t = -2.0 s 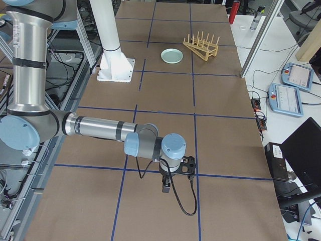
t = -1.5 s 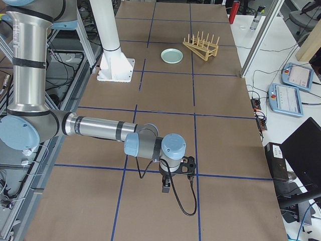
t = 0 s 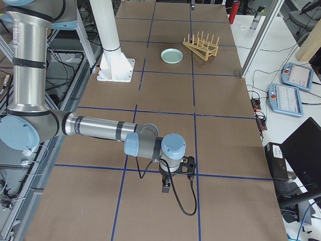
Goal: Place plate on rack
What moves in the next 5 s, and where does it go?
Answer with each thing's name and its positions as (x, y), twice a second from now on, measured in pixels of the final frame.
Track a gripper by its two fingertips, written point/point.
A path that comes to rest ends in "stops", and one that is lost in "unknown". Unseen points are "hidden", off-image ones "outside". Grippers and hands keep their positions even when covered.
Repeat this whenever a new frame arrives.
pale green plate: (172, 56) (172, 56) (172, 56) (172, 56) (172, 56) (172, 56) (172, 55) (177, 51) (188, 43) (198, 34) (204, 24)
robot's left gripper: (189, 19)/(192, 23) (183, 35)/(187, 41) (178, 50)/(183, 58) (175, 58)/(178, 65) (175, 60)/(177, 65) (175, 61)/(177, 65) (175, 62)/(177, 64) (176, 62)/(176, 62) (185, 51)/(185, 51) (203, 30)/(203, 30) (208, 14)/(208, 14)

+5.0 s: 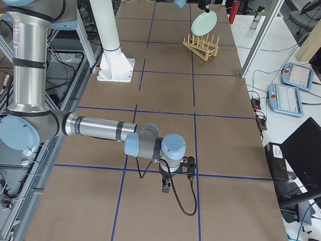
pale green plate: (204, 24) (208, 24) (212, 24) (214, 26) (213, 30) (212, 34) (211, 36) (211, 38) stops
robot's left gripper: (208, 14)/(208, 14) (217, 12)/(217, 11) (217, 15)/(217, 15) (217, 19)/(217, 18) (215, 23)/(215, 23) (213, 29)/(213, 28) (210, 33)/(213, 30) (205, 34)/(211, 30) (196, 31)/(201, 32) (191, 15)/(192, 20) outside/(183, 2)

